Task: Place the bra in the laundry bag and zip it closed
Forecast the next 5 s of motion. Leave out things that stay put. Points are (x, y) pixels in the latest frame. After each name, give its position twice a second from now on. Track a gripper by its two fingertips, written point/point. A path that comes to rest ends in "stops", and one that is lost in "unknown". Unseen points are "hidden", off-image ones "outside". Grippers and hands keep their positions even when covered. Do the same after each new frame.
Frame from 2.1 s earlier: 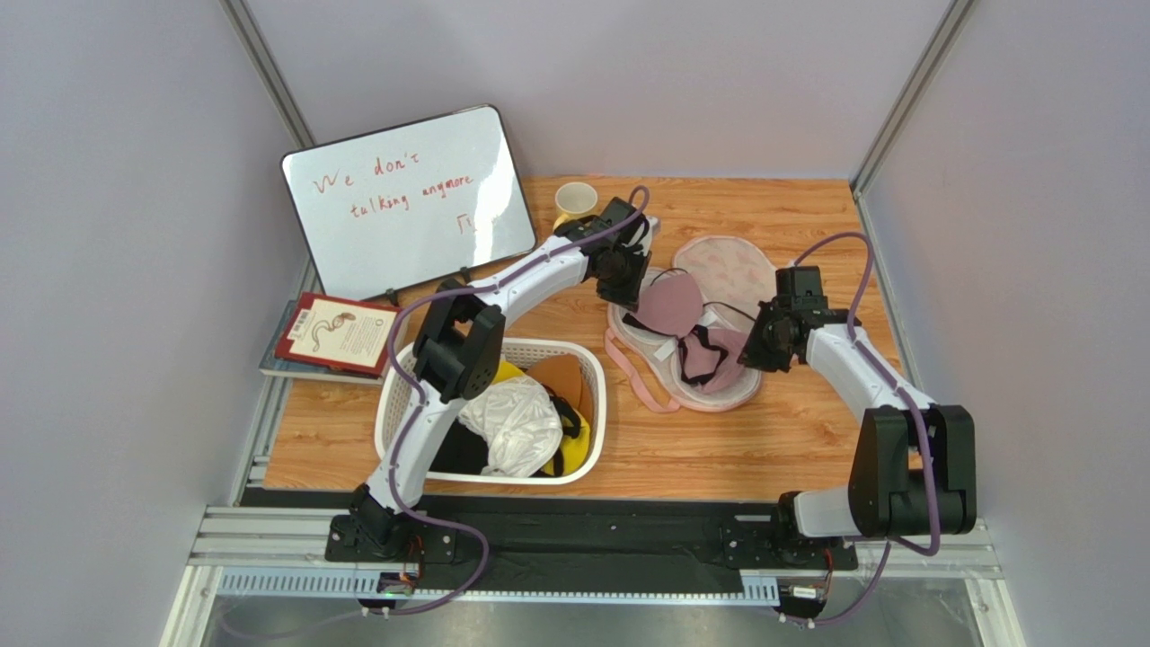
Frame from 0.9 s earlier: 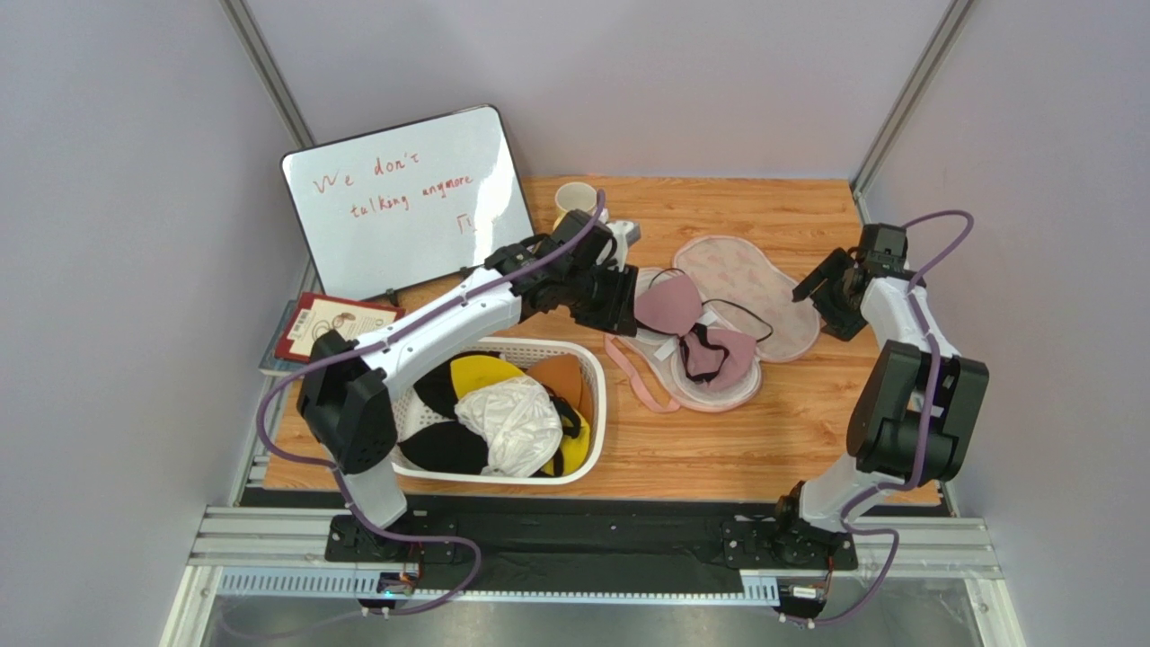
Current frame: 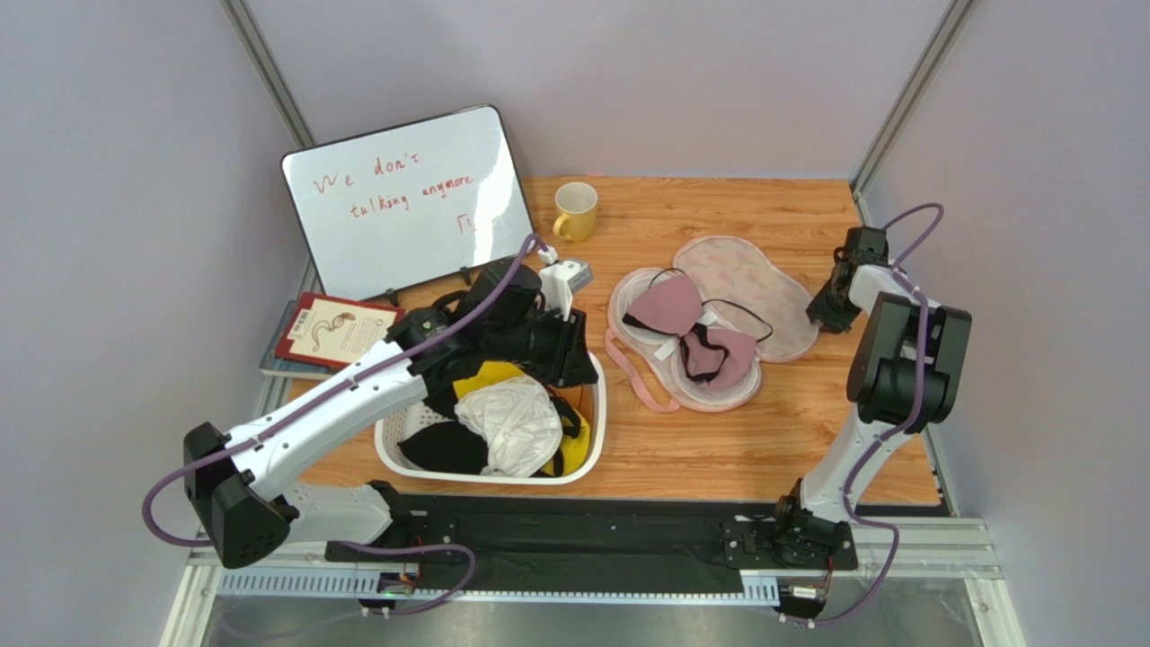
pink patterned laundry bag: (712, 322) (713, 322) (720, 319) (717, 319) (701, 332) (686, 343) (685, 349) (681, 349) (678, 350) (665, 354) (661, 356)
mauve bra with black straps: (692, 331) (694, 331) (696, 332) (697, 334) (691, 337) (681, 343) (677, 350) (672, 354) (669, 356) (656, 360) (652, 361)
robot's left gripper: (586, 373)/(597, 378) (594, 372)/(603, 376) (620, 355)/(637, 359) (663, 326)/(686, 327) (676, 314)/(702, 312) (665, 317)/(702, 313) (644, 349)/(681, 346) (653, 359)/(679, 357) (664, 359)/(664, 359) (627, 365)/(627, 365) (600, 350)/(625, 357)
robot's right gripper: (817, 322)/(825, 328) (827, 323)/(827, 323) (829, 299)/(829, 299) (804, 307)/(804, 307) (753, 336)/(753, 336) (715, 371)/(715, 371) (700, 388)/(700, 388) (691, 390)/(691, 390) (685, 391)/(686, 391) (672, 379)/(702, 386) (680, 352)/(712, 370)

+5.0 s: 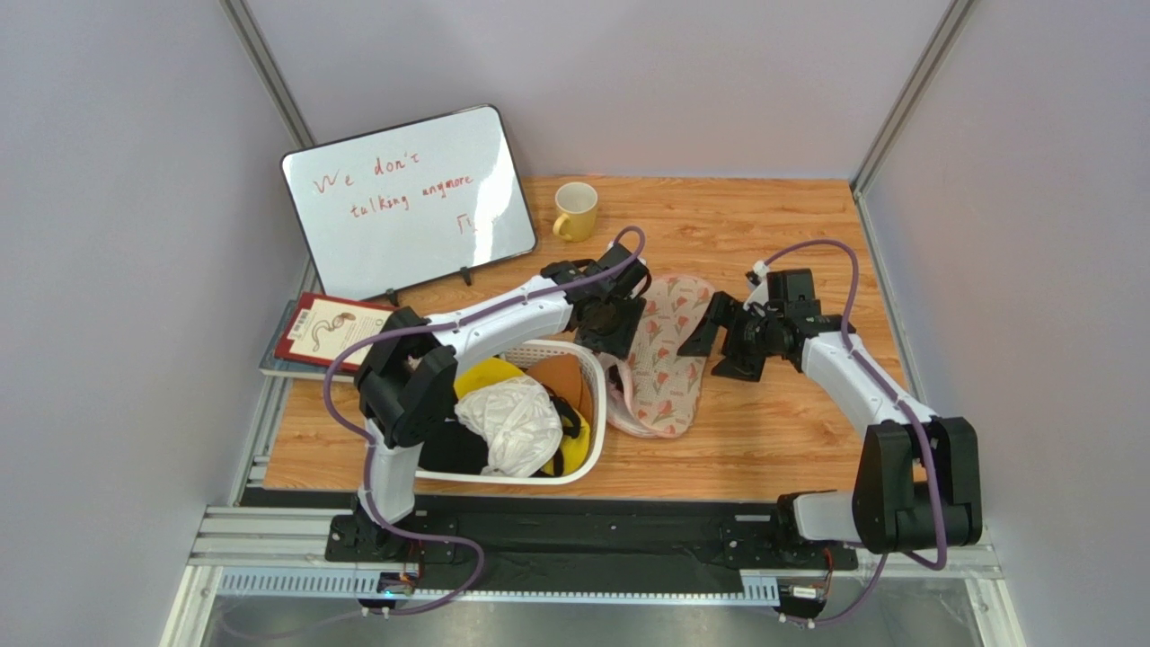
pink patterned laundry bag: (661, 356) (658, 356) (660, 353) (676, 355) (685, 356) (687, 357) (700, 361) (716, 366) stops
robot's left gripper: (600, 350)/(625, 357) (616, 321)/(645, 331) (615, 329)/(640, 339) (650, 327)/(662, 331) (661, 304)/(687, 315) (630, 311)/(662, 324) (659, 335)/(686, 340) (683, 315)/(717, 320) (624, 324)/(654, 342) (654, 422)/(667, 434) (664, 418)/(704, 443)
robot's right gripper: (680, 352)/(712, 370) (676, 362)/(707, 382) (674, 368)/(702, 388) (693, 389)/(720, 414) (701, 397)/(722, 426) (699, 396)/(721, 423) (699, 398)/(720, 426) (703, 391)/(722, 419) (703, 386)/(721, 415) (707, 383)/(725, 413) (709, 398)/(727, 426)

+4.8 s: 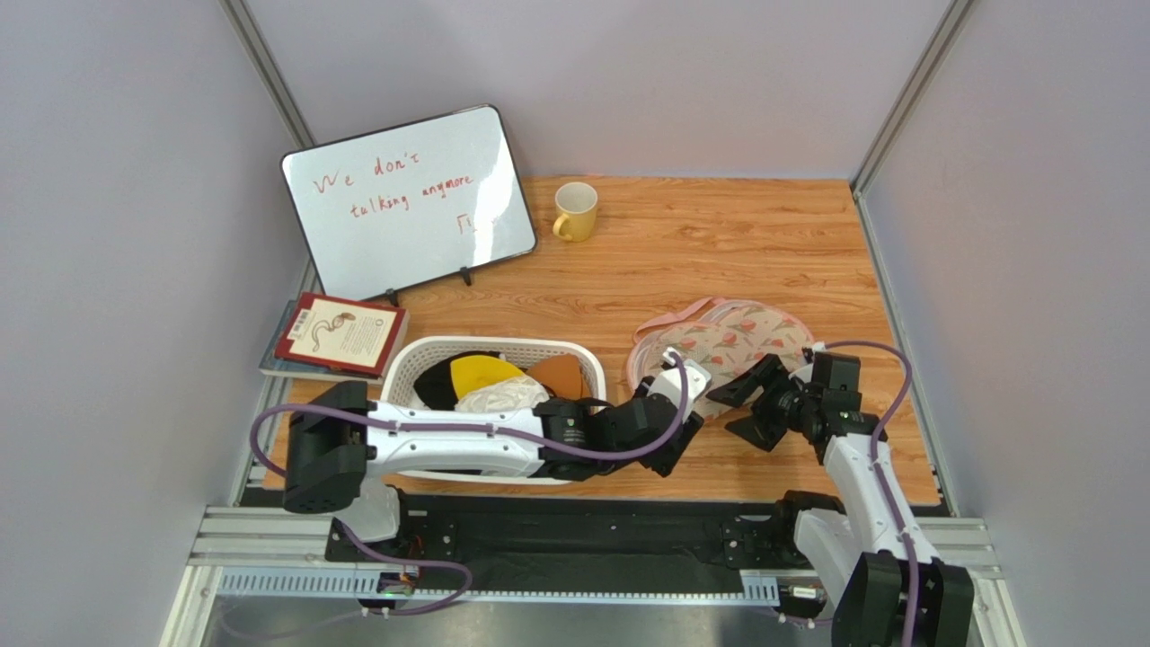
pink patterned laundry bag: (721, 361) (722, 361) (722, 361) (722, 361) (724, 360) (737, 369) (750, 372) (756, 370) (752, 365) (745, 359) (744, 359)
robot's left gripper: (660, 423)/(686, 446) (664, 417)/(699, 426) (645, 416)/(676, 408) (639, 405)/(668, 393) (642, 410)/(667, 402) (665, 396)/(665, 396) (676, 391)/(676, 391) (693, 382)/(693, 382) (689, 397)/(689, 397) (679, 402)/(685, 399) (668, 417)/(685, 424)
robot's right gripper: (709, 395)/(727, 423) (714, 398)/(732, 426) (720, 399)/(739, 427) (721, 401)/(741, 429) (719, 397)/(738, 426) (714, 392)/(734, 424) (712, 401)/(732, 431) (712, 406)/(729, 440) (722, 379)/(733, 408) (726, 384)/(733, 404) (725, 374)/(731, 395)

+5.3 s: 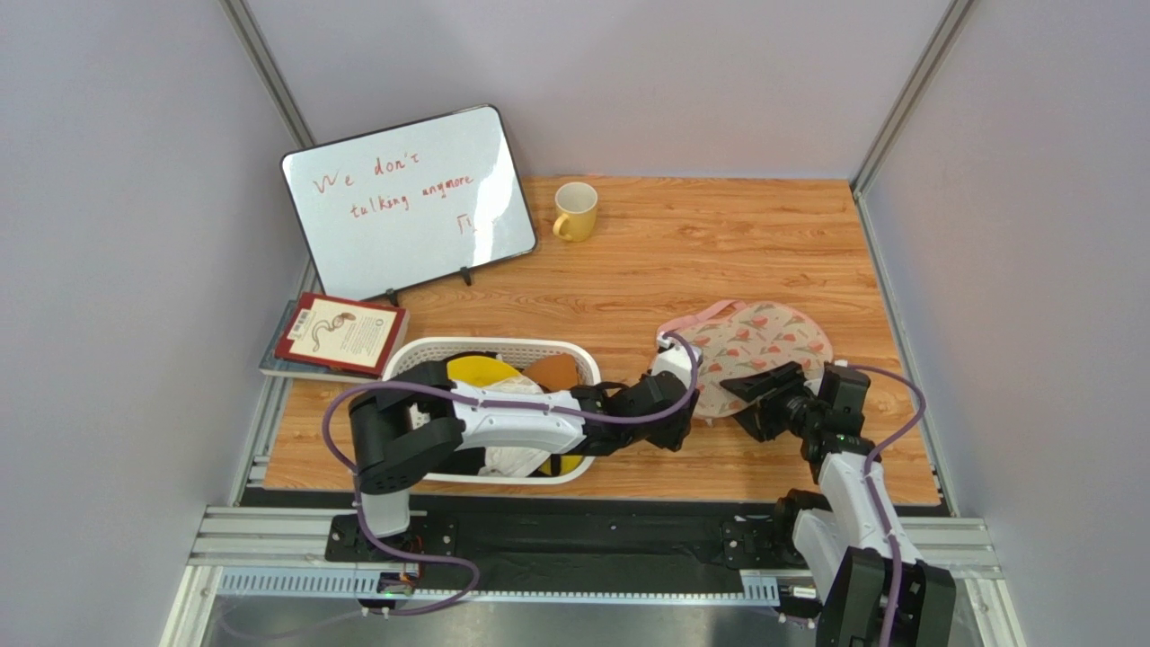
robot's left gripper: (671, 419)/(689, 428) (691, 411)/(712, 423) (700, 418)/(716, 428) (664, 413)/(712, 427) (661, 407)/(703, 406) (678, 393)/(682, 393) (686, 380)/(686, 380) (687, 382)/(687, 382) (660, 382)/(679, 385) (673, 405)/(695, 413) (686, 400)/(711, 411)

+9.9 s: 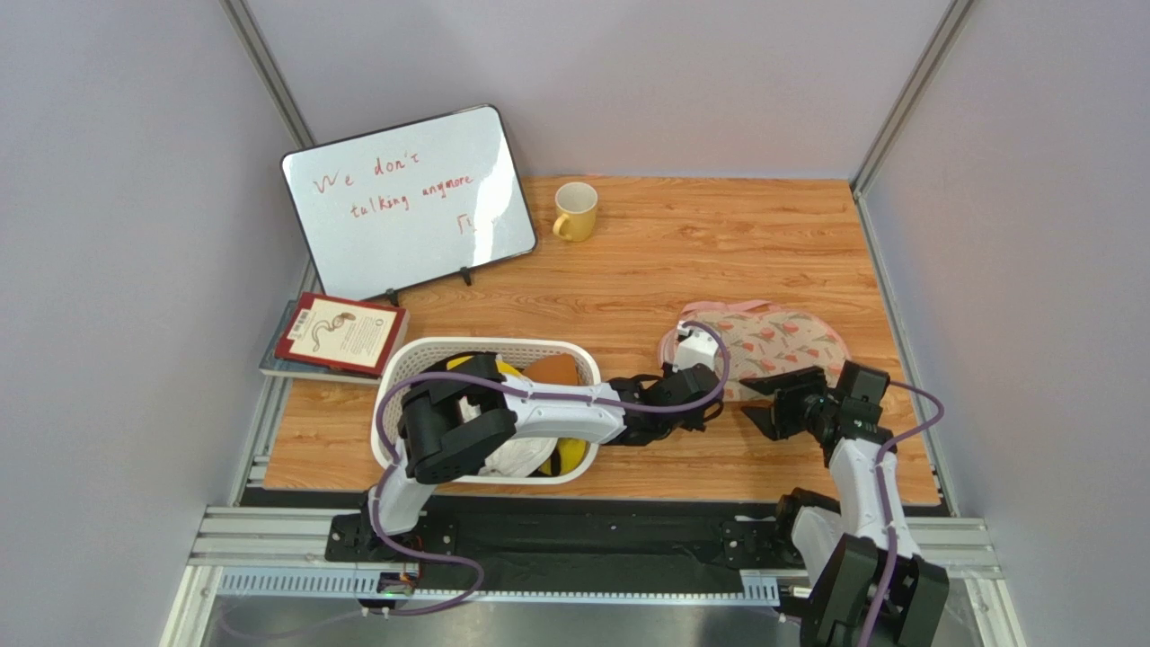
pink patterned laundry bag: (755, 354) (757, 354) (760, 352) (760, 347) (688, 341) (659, 335) (656, 332) (679, 332) (661, 346) (663, 362) (658, 358)
robot's left gripper: (699, 403)/(699, 403) (706, 406)/(706, 406) (702, 401)/(702, 401) (679, 397)/(679, 397) (720, 431)/(720, 431) (718, 412)/(718, 412) (719, 415)/(719, 415) (684, 421)/(684, 421) (702, 416)/(702, 416) (728, 419)/(728, 419) (724, 414)/(724, 414)
robot's right gripper: (742, 381)/(744, 406) (743, 392)/(744, 404) (748, 399)/(748, 399) (761, 388)/(761, 388) (742, 336)/(753, 349) (724, 383)/(741, 400) (725, 385)/(727, 388) (735, 390)/(735, 390) (747, 364)/(747, 364) (733, 358)/(755, 377) (732, 394)/(746, 407)

